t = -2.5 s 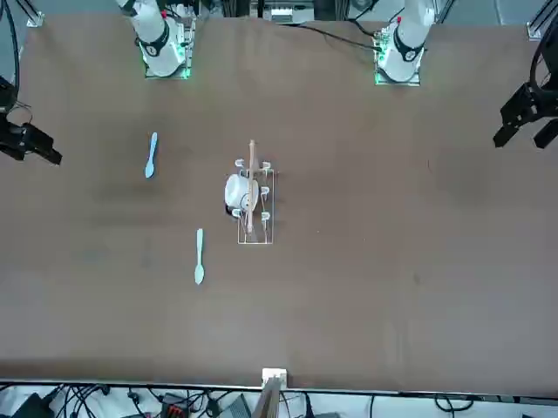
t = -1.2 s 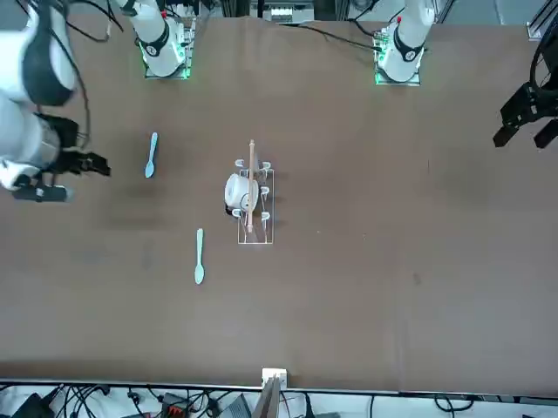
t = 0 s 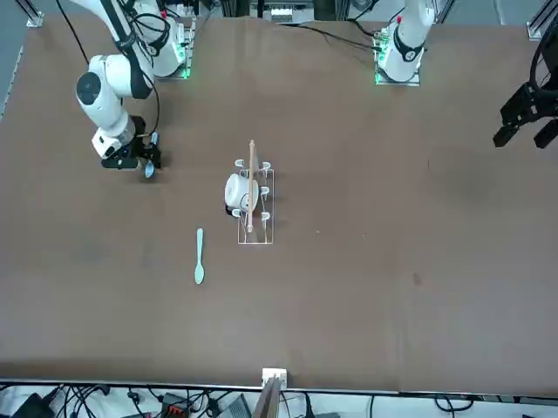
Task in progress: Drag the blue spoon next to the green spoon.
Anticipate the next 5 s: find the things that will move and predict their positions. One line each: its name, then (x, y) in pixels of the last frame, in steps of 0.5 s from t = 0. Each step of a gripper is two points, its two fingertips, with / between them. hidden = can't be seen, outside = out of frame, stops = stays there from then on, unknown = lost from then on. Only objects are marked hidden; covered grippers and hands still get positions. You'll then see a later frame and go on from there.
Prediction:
blue spoon: (151, 158) (151, 158) (151, 158) (151, 158) (151, 158) (151, 158) (152, 158) (152, 159) (147, 169) (141, 194) (134, 222)
left gripper: (160, 167)/(142, 165) (163, 161)/(146, 159) (164, 158)/(146, 157) (163, 158)/(147, 156) (162, 158)/(147, 156) (159, 157)/(148, 156) (157, 157)/(150, 156) (156, 158)/(149, 157) (151, 168)/(144, 167) (146, 192)/(138, 191) (140, 220)/(132, 219)

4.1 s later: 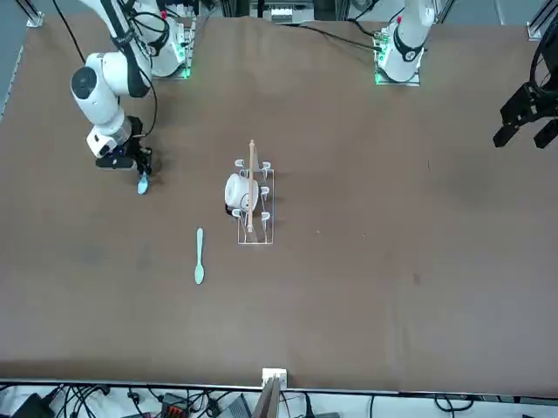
blue spoon: (146, 172) (139, 201) (137, 229) (150, 253) (168, 263) (178, 261) stops
left gripper: (150, 172)/(143, 171) (144, 199)/(136, 198) (143, 228)/(134, 226) (156, 252)/(147, 251) (174, 261)/(165, 260) (182, 261)/(171, 260) (175, 267)/(159, 266) (169, 274)/(146, 272) (152, 271)/(123, 267) (99, 241)/(65, 233) (59, 180)/(21, 168)

